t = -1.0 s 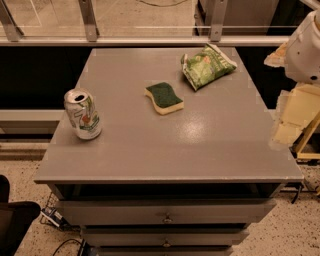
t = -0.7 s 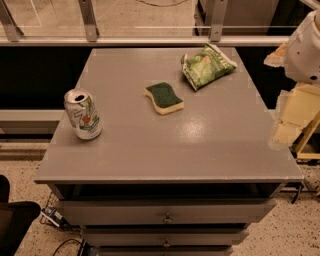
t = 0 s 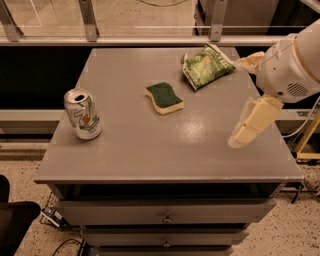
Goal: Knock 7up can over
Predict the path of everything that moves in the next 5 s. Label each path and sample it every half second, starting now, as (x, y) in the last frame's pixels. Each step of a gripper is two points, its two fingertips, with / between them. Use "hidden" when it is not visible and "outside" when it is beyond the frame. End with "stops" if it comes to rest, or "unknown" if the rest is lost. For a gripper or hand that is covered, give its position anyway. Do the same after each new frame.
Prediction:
robot gripper: (233, 144)/(233, 63) (191, 130)/(200, 53) (157, 108)/(182, 39) (149, 110)/(174, 42) (125, 116)/(149, 53) (110, 118)/(133, 59) (99, 123)/(124, 65) (90, 128)/(115, 73) (80, 135)/(106, 78) (73, 124)/(87, 91) (67, 117)/(77, 97)

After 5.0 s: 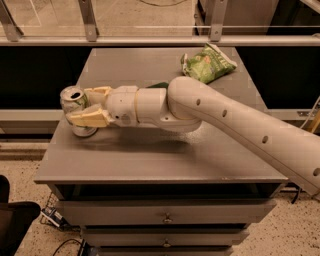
silver and green 7up can: (79, 111) (78, 111) (78, 111) (81, 104) (84, 98) (89, 107) (94, 117) (97, 124) (97, 125) (97, 126) (97, 128)
robot gripper: (67, 117)/(77, 97) (67, 116)/(76, 97) (66, 116)/(75, 97) (68, 108)/(77, 90) (71, 104)/(79, 85) (76, 115)/(83, 96) (81, 126)/(87, 107) (84, 135)/(90, 116) (85, 139)/(90, 119) (84, 142)/(91, 116) (82, 150)/(94, 109)

